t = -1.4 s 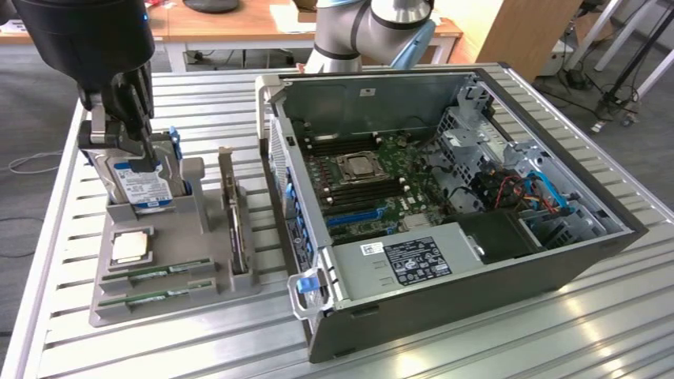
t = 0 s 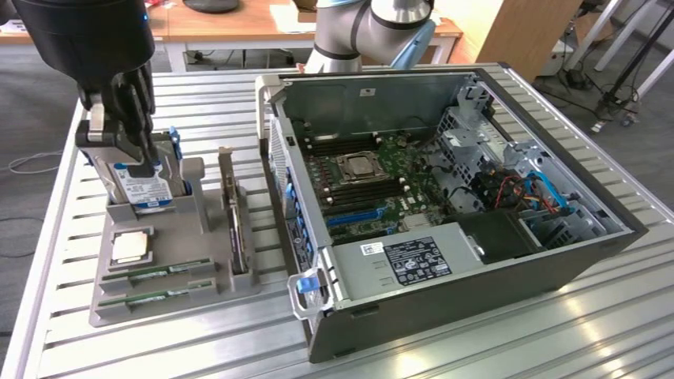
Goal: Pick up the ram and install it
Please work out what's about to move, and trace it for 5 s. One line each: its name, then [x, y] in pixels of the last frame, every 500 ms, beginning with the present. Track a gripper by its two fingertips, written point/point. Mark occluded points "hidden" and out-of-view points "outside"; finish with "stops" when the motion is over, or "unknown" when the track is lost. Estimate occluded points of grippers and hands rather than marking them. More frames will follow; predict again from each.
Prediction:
black two-finger gripper: [144, 177]/[153, 159] [145, 181]/[154, 162] [146, 184]/[154, 165] [147, 188]/[155, 168] [148, 194]/[156, 174] [148, 194]/[156, 174] [149, 197]/[156, 176] [150, 201]/[157, 181] [150, 206]/[157, 185] [151, 210]/[158, 189] [152, 214]/[159, 193]

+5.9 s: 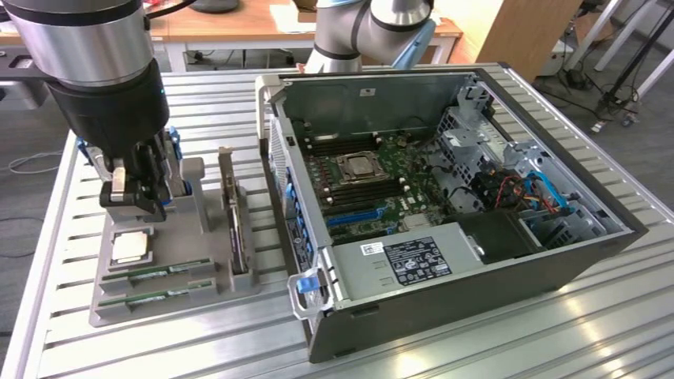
black two-finger gripper: [155, 221]/[161, 200] [155, 222]/[161, 201] [155, 224]/[161, 202] [156, 226]/[161, 205] [157, 229]/[162, 208] [159, 233]/[164, 212] [160, 236]/[165, 215] [161, 239]/[166, 217] [161, 241]/[166, 219] [161, 247]/[166, 225] [161, 252]/[165, 230]

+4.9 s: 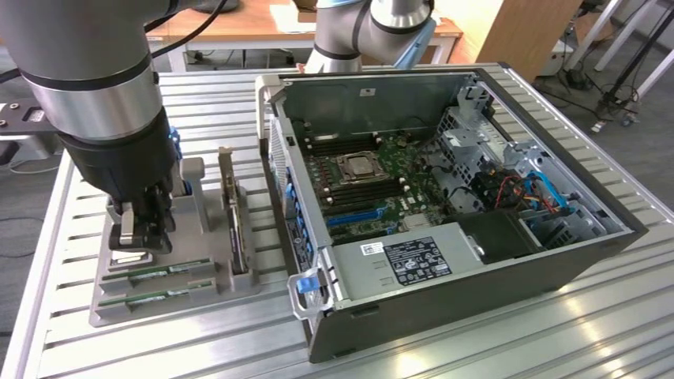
black two-finger gripper: [161, 252]/[165, 230] [161, 252]/[166, 230] [163, 255]/[167, 233] [165, 261]/[169, 239] [167, 267]/[171, 244] [167, 267]/[171, 245] [166, 270]/[169, 248] [166, 273]/[169, 252] [166, 275]/[169, 255] stops

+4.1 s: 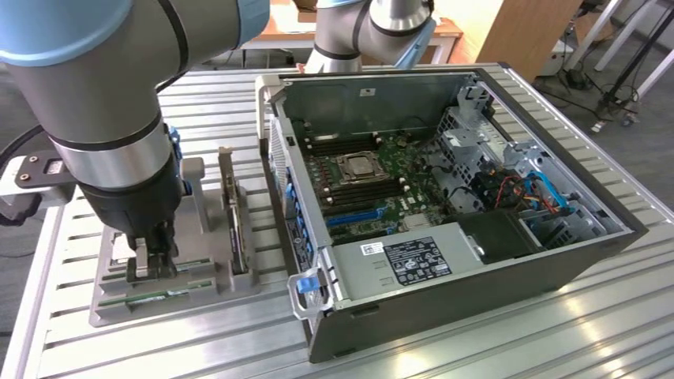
black two-finger gripper: [166, 276]/[170, 256] [167, 278]/[170, 258] [168, 280]/[170, 260] [168, 283]/[171, 262] [170, 285]/[171, 265] [171, 288]/[172, 268] [171, 290]/[172, 270] stops

